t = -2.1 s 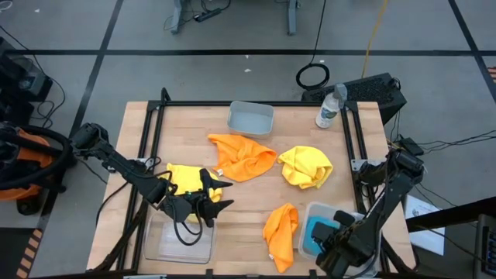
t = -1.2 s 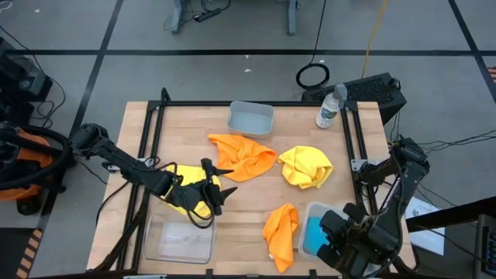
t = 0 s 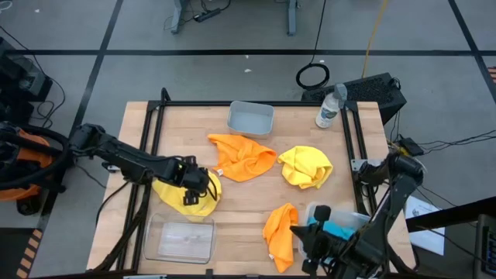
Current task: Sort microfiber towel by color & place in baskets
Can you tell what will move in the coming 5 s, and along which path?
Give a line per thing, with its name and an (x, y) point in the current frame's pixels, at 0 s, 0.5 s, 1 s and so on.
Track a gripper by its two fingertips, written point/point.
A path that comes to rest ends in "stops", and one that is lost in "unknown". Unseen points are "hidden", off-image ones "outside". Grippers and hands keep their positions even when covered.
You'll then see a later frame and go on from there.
pale yellow towel: (188, 192) (197, 186) (206, 180) (221, 173) (224, 173) (224, 182) (219, 188) (223, 193) (241, 197) (248, 207) (243, 199)
robot's left gripper: (198, 175)/(199, 189) (201, 177)/(202, 187) (209, 171)/(209, 172) (221, 165)/(221, 165) (219, 169)/(219, 170) (222, 183)/(222, 184) (225, 198)/(225, 199) (222, 206)/(219, 216) (223, 206)/(218, 220) (232, 206)/(229, 221) (242, 198)/(241, 212)
robot's right gripper: (291, 227)/(291, 226) (283, 227)/(283, 227) (278, 219)/(278, 219) (256, 204)/(256, 204) (227, 194)/(229, 187) (228, 183)/(234, 171) (220, 191)/(223, 181) (223, 195)/(223, 194) (244, 191)/(244, 191) (246, 201)/(246, 200) (244, 193)/(244, 193)

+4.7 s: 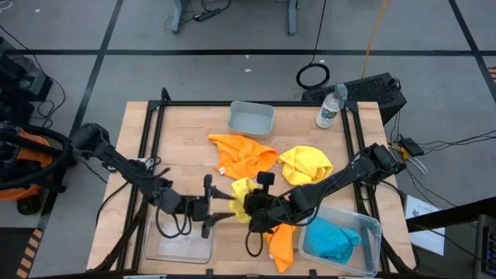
pale yellow towel: (245, 199) (242, 199) (242, 203) (246, 205) (248, 202) (251, 196) (255, 190) (254, 191) (253, 194) (249, 192) (248, 195)
robot's left gripper: (237, 200)/(236, 214) (244, 189)/(244, 202) (242, 184)/(243, 197) (239, 189)/(239, 201) (232, 199)/(232, 213) (237, 196)/(237, 210) (246, 195)/(245, 209) (250, 196)/(250, 201) (249, 194)/(249, 194) (248, 197)/(248, 197) (249, 200)/(249, 200)
robot's right gripper: (245, 195)/(245, 195) (243, 194)/(244, 194) (245, 200)/(245, 199) (247, 206)/(247, 204) (247, 199)/(247, 197) (254, 195)/(255, 193) (257, 189)/(258, 187) (257, 192)/(258, 190) (255, 202)/(255, 201) (248, 200)/(250, 196) (246, 205)/(252, 188)

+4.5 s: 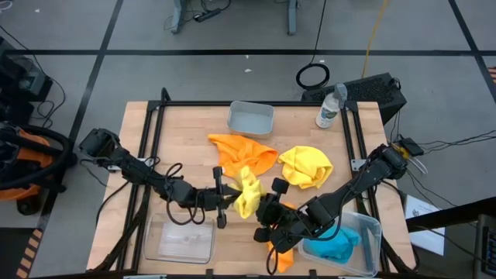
pale yellow towel: (249, 192) (248, 195) (247, 198) (246, 200) (247, 201) (245, 199) (244, 158) (243, 118) stops
robot's left gripper: (248, 197)/(248, 197) (249, 200)/(249, 200) (251, 202)/(251, 202) (245, 203)/(244, 209) (226, 211)/(223, 219) (215, 212)/(213, 220) (215, 206)/(213, 213) (214, 197)/(213, 204) (219, 182)/(219, 189) stops
robot's right gripper: (248, 200)/(250, 196) (246, 205)/(252, 188) (247, 208)/(249, 198) (249, 204)/(250, 202) (252, 202)/(253, 200) (249, 207)/(250, 204) (244, 146)/(245, 144) (247, 118)/(247, 116) (244, 120)/(245, 118) (245, 121)/(250, 111) (255, 124)/(260, 113)

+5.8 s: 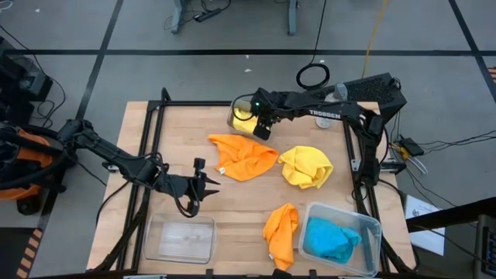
golden yellow towel: (305, 167) (305, 167) (305, 167) (305, 167) (305, 167) (305, 167) (306, 167) (307, 167) (305, 166) (303, 164) (280, 160)
robot's left gripper: (220, 184)/(219, 191) (220, 184)/(219, 191) (219, 184)/(218, 191) (218, 184)/(217, 190) (220, 184)/(219, 190) (221, 184)/(220, 190) (221, 184)/(220, 190) (221, 184)/(220, 190) (222, 184)/(221, 191) (226, 185)/(225, 192) (241, 189)/(241, 197)
robot's right gripper: (261, 118)/(261, 118) (256, 124)/(256, 124) (256, 121)/(256, 121) (260, 126)/(260, 126) (254, 120)/(254, 120) (270, 140)/(270, 140) (283, 161)/(284, 158) (302, 173)/(306, 164) (306, 181)/(311, 174) (304, 169)/(304, 169) (290, 166)/(290, 166)

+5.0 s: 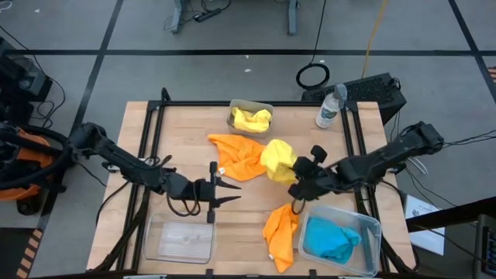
golden yellow towel: (280, 160) (277, 171) (277, 165) (277, 158) (275, 157) (270, 160) (262, 159) (263, 152) (258, 140) (251, 126) (250, 120)
robot's left gripper: (241, 189)/(241, 197) (251, 182)/(252, 194) (257, 174)/(259, 188) (257, 174)/(258, 187) (260, 171)/(261, 184) (265, 153)/(267, 166) (266, 152)/(266, 165) (261, 145)/(262, 157) (260, 145)/(261, 154) (250, 125)/(250, 125) (243, 118)/(243, 118)
robot's right gripper: (290, 166)/(290, 166) (288, 175)/(288, 174) (287, 170)/(287, 170) (286, 163)/(287, 163) (283, 159)/(283, 159) (278, 157)/(278, 156) (267, 156)/(267, 156) (265, 155)/(265, 155) (263, 159)/(263, 158) (272, 148)/(275, 139) (283, 155)/(287, 142)

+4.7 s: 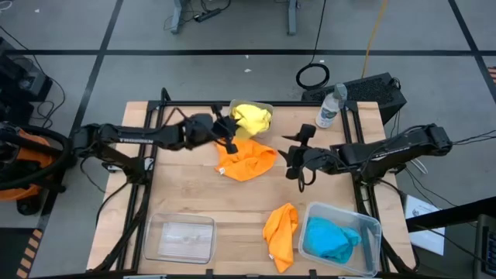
robot's left gripper: (245, 121)/(245, 121) (245, 107)/(245, 108) (248, 112)/(248, 114) (247, 114)/(248, 116) (247, 112)/(249, 120) (236, 107)/(239, 116) (240, 123)/(241, 130) (234, 113)/(236, 116) (241, 112)/(243, 115) (245, 111)/(246, 114) (240, 110)/(242, 114)
robot's right gripper: (278, 149)/(282, 137) (281, 154)/(285, 141) (278, 150)/(282, 139) (257, 120)/(257, 119) (252, 114)/(252, 114) (253, 113)/(253, 113) (259, 116)/(259, 116) (255, 121)/(255, 121) (257, 119)/(257, 119) (258, 121)/(258, 121) (255, 113)/(255, 113)

